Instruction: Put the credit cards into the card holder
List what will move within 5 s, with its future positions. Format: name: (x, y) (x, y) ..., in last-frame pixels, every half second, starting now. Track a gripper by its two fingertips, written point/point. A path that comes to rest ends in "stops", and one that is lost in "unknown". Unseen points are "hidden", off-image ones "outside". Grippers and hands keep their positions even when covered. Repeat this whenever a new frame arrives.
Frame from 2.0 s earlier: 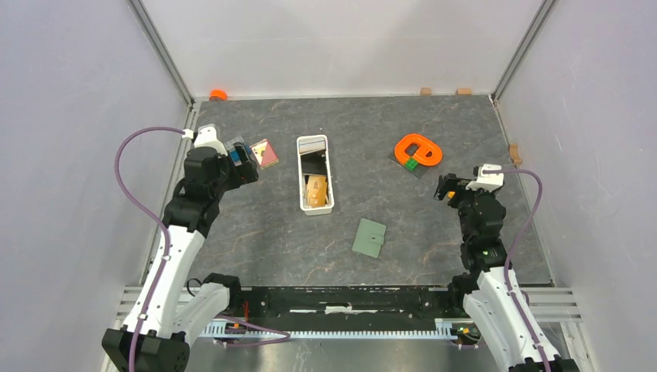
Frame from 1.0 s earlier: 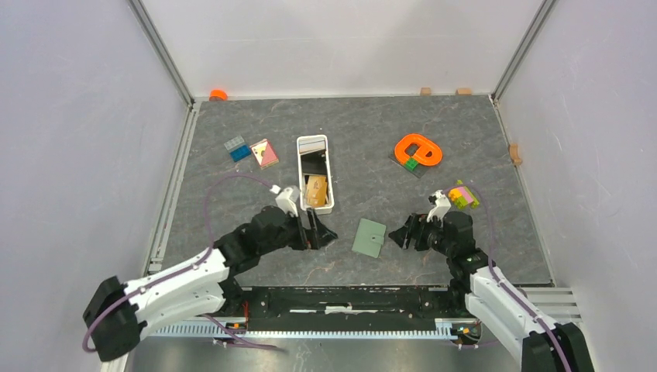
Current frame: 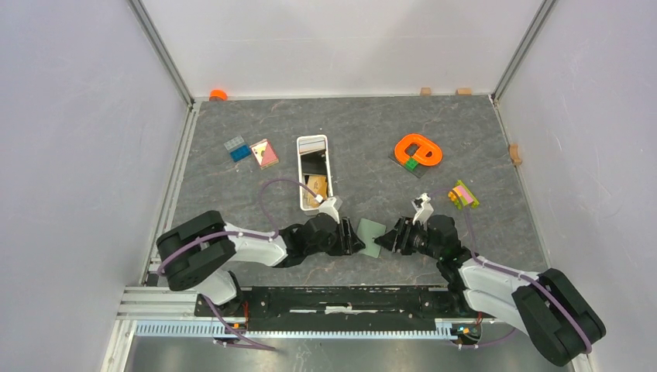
green card holder: (371, 237) (374, 234) (378, 229) (376, 227) (376, 229) (377, 231) (377, 227) (376, 223) (370, 221) (357, 220) (356, 221)
robot's left gripper: (353, 245)/(364, 245) (363, 244)/(364, 244) (369, 236)/(370, 236) (366, 235)/(366, 235) (360, 235)/(360, 235) (351, 225)/(361, 233) (367, 219)/(372, 229) (371, 232)/(375, 237) (365, 225)/(365, 225) (352, 229)/(352, 229) (352, 229)/(352, 229)
robot's right gripper: (375, 240)/(384, 240) (376, 237)/(385, 237) (378, 231)/(396, 228) (377, 227)/(389, 216) (380, 228)/(379, 212) (379, 221)/(378, 221) (381, 220)/(381, 219) (379, 215)/(379, 214) (376, 203)/(385, 182) (359, 222)/(361, 200) (362, 223)/(365, 201)

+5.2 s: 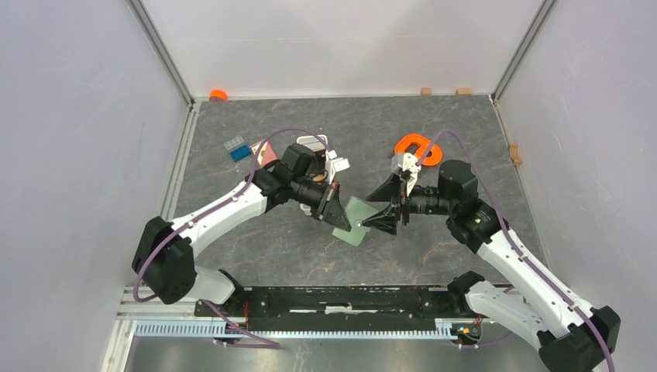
green card holder: (355, 221) (354, 221) (353, 220) (349, 221) (348, 214) (342, 200) (339, 197) (346, 215) (353, 230) (359, 239) (361, 242)
robot's left gripper: (350, 229)/(350, 229) (351, 228)/(351, 228) (350, 228)/(350, 228) (347, 231)/(347, 231) (344, 220)/(344, 220) (338, 206)/(338, 206) (335, 203)/(335, 203) (337, 205)/(337, 205) (349, 246)/(351, 247) (330, 256)/(346, 257) (334, 250)/(353, 252)
robot's right gripper: (362, 221)/(366, 199) (362, 230)/(361, 211) (362, 234)/(361, 216) (358, 231)/(357, 225) (353, 239)/(353, 239) (351, 231)/(357, 206) (346, 206)/(365, 192) (355, 198)/(360, 195) (375, 226)/(375, 226) (382, 248)/(382, 248) (373, 248)/(373, 248)

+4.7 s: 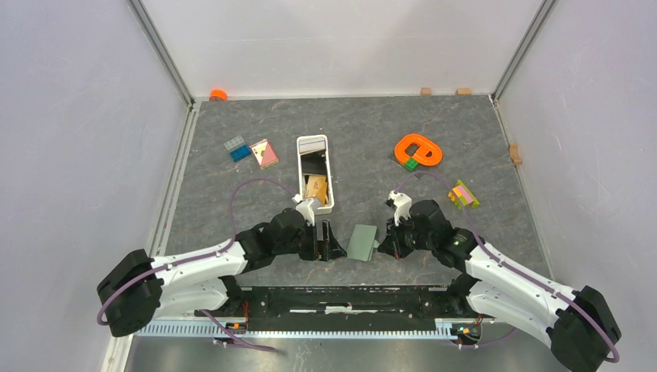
green card holder: (361, 243) (361, 241) (360, 240) (360, 240) (360, 240) (360, 240) (357, 241) (355, 248) (357, 253) (358, 255) (364, 258)
robot's left gripper: (328, 253)/(346, 254) (336, 250)/(355, 253) (340, 248)/(352, 250) (343, 246)/(354, 249) (343, 245)/(351, 247) (345, 244)/(345, 244) (341, 247)/(341, 247) (333, 257)/(333, 257) (334, 256)/(334, 256) (335, 258)/(335, 258) (329, 260)/(341, 261)
robot's right gripper: (379, 248)/(379, 248) (371, 247)/(371, 247) (371, 247)/(371, 247) (371, 247)/(371, 247) (371, 247)/(371, 247) (375, 248)/(375, 248) (384, 241)/(384, 241) (382, 238)/(396, 232) (360, 234)/(368, 228) (356, 251)/(365, 247) (357, 254)/(366, 250)

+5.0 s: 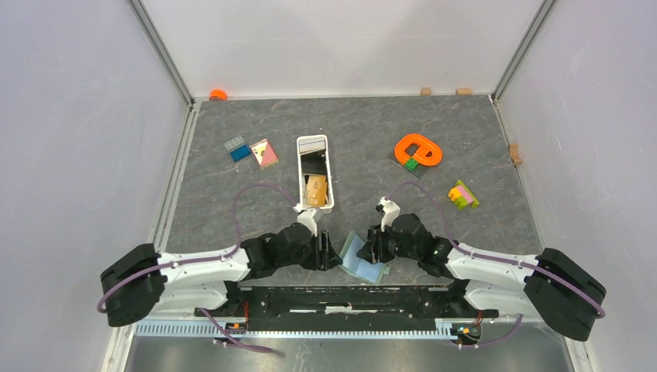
green card holder: (364, 258) (363, 258) (358, 257) (351, 258) (349, 257) stops
robot's left gripper: (328, 259)/(341, 261) (329, 253)/(349, 258) (338, 256)/(338, 256) (332, 260)/(332, 260) (332, 260)/(332, 260) (323, 258)/(334, 257) (309, 250)/(331, 251) (300, 188)/(322, 189) (295, 207)/(315, 208) (293, 189)/(314, 190) (291, 172)/(313, 173)
robot's right gripper: (357, 253)/(366, 250) (352, 253)/(361, 248) (352, 253)/(361, 247) (363, 257)/(373, 251) (369, 257)/(379, 254) (373, 248)/(373, 248) (371, 244)/(379, 240) (359, 230)/(374, 219) (346, 246)/(354, 238) (343, 252)/(352, 245) (339, 252)/(352, 241)

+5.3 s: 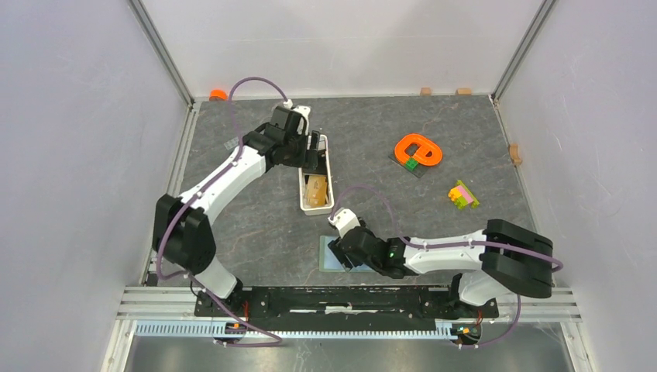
robot's left gripper: (295, 160)/(316, 163) (307, 151)/(321, 162) (307, 133)/(321, 153) (305, 137)/(317, 157) (304, 135)/(316, 155) (303, 131)/(316, 152) (306, 132)/(315, 147) (311, 143)/(314, 147) (316, 143)/(316, 143) (314, 145)/(316, 149) (313, 144)/(317, 150)

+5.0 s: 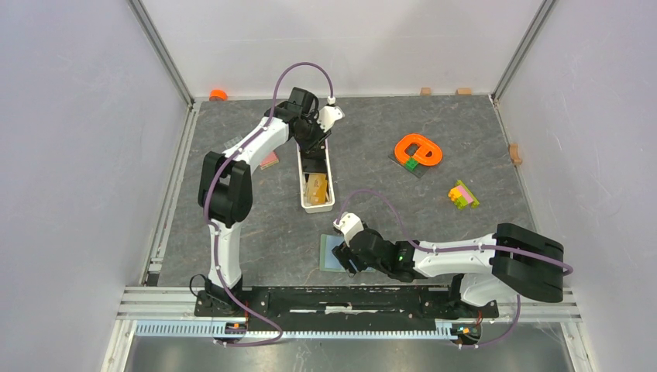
black credit card: (313, 149) (313, 148) (313, 147) (313, 148) (313, 149) (313, 148) (313, 144) (325, 154) (347, 182) (351, 187) (353, 191)
robot's left gripper: (313, 144)/(317, 150) (313, 139)/(318, 146) (310, 137)/(315, 144) (310, 140)/(314, 145) (312, 149)/(312, 150) (314, 151)/(314, 151) (311, 140)/(311, 140) (316, 150)/(316, 150) (353, 191)/(353, 191) stops
robot's right gripper: (340, 261)/(356, 244) (340, 261)/(356, 244) (340, 261)/(355, 245) (340, 261)/(355, 244) (340, 261)/(355, 244) (340, 261)/(355, 244) (340, 258)/(358, 239) (356, 219)/(379, 203) (353, 197)/(368, 184) (358, 195)/(363, 188) (357, 193)/(357, 193)

